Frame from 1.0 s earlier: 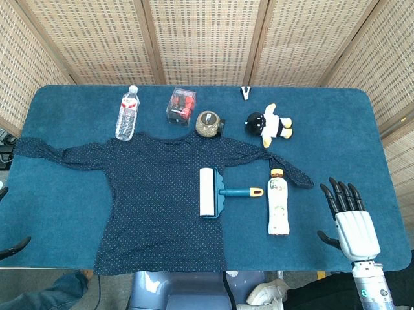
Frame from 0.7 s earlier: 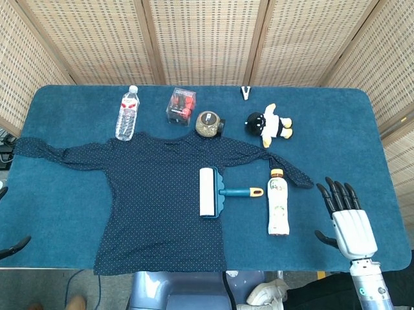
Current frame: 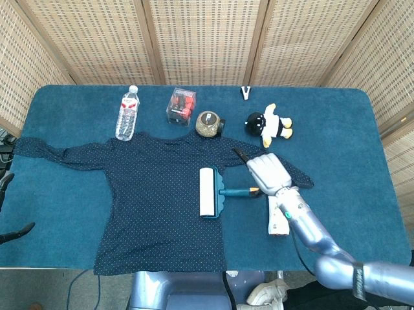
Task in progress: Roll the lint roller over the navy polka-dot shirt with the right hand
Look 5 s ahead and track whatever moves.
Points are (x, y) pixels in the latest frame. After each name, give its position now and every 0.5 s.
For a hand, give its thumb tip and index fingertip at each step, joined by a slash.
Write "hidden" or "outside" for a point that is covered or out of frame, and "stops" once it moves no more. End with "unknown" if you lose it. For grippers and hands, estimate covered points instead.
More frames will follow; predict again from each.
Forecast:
teal lint roller: (224, 192) (224, 192) (224, 192) (224, 192) (224, 192) (224, 192) (216, 182) (197, 180) (186, 185) (202, 179) (216, 171)
left robot hand: (34, 223)/(14, 174) (34, 219)/(13, 170) (34, 220)/(13, 170) (34, 220)/(13, 170) (34, 220)/(13, 170) (34, 220)/(14, 170) (33, 219)/(13, 169) (32, 217)/(12, 167) (33, 215)/(13, 166) (35, 214)/(16, 166) (36, 214)/(18, 166)
right robot hand: (250, 194)/(234, 149) (235, 202)/(228, 173) (240, 199)/(238, 180) (241, 197)/(238, 185) (242, 195)/(238, 187) (243, 195)/(239, 187) (237, 183)/(230, 175) (209, 176)/(200, 172) (199, 176)/(188, 176) (215, 171)/(204, 172) (228, 163)/(217, 165)

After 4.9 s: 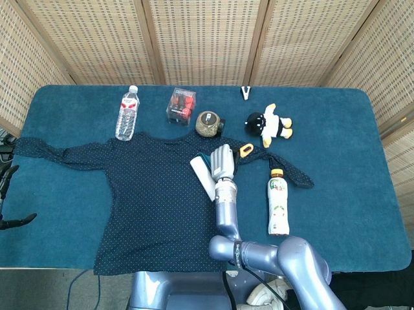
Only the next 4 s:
teal lint roller: (219, 169) (201, 181) (184, 197) (197, 188) (206, 180) (199, 187) (193, 193) (196, 193) (197, 193)
left robot hand: (36, 214)/(18, 166) (36, 214)/(17, 166) (36, 214)/(17, 166) (36, 213)/(17, 165) (37, 214)/(20, 166) (38, 214)/(21, 167) (38, 215)/(21, 167) (37, 217)/(19, 168) (37, 223)/(19, 173)
right robot hand: (232, 161)/(221, 162) (214, 173)/(203, 174) (197, 187)/(186, 189) (210, 178)/(198, 180) (219, 173)/(208, 174) (212, 179)/(200, 180) (207, 184)/(196, 186) (210, 182)/(203, 158) (249, 173)/(237, 142)

